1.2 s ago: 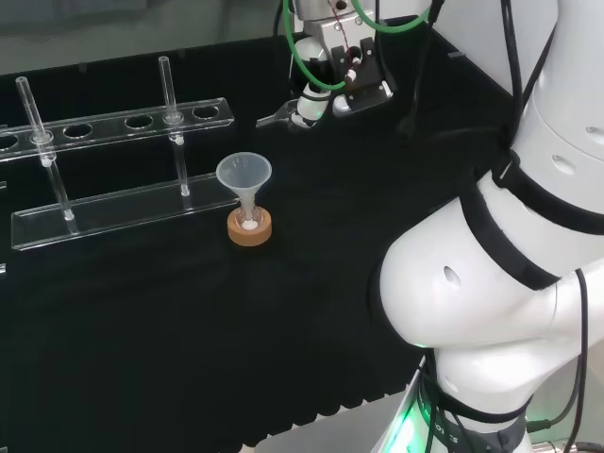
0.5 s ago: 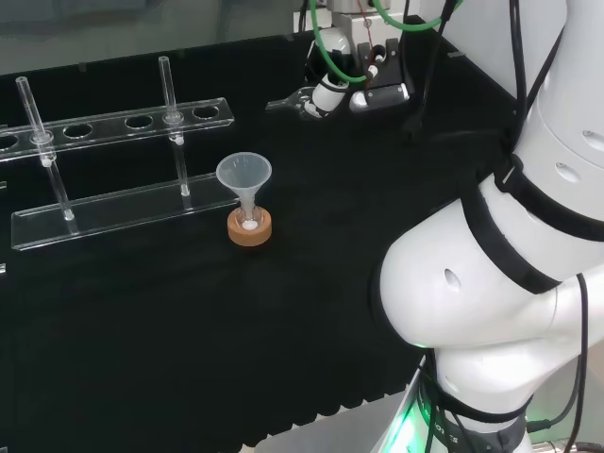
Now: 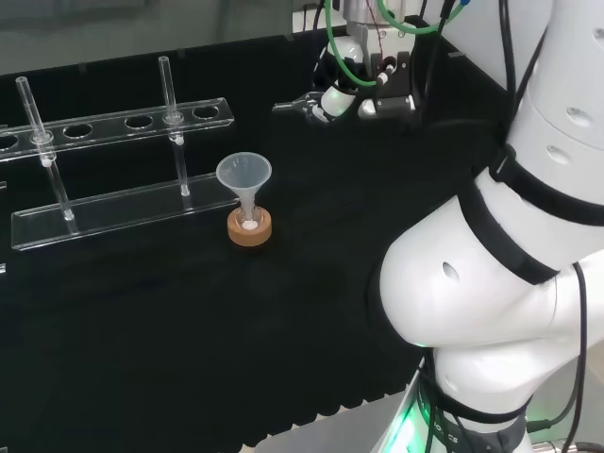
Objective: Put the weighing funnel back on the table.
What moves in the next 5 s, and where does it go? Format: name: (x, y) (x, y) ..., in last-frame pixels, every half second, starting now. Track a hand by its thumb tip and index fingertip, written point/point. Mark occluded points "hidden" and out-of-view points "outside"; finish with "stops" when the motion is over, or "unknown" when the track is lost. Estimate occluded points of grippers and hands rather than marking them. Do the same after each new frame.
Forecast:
clear glass weighing funnel: (302, 104) (310, 121) (315, 140) (317, 156) (318, 164) (317, 172) (316, 175) stops
robot hand: (312, 118)/(318, 92) (319, 134)/(326, 109) (324, 152)/(330, 127) (325, 167)/(331, 143) (325, 175)/(331, 152) (324, 183)/(330, 159) (322, 186)/(328, 163) (321, 187)/(326, 164) (321, 188)/(325, 164) (324, 186)/(324, 162) (322, 174)/(322, 145)

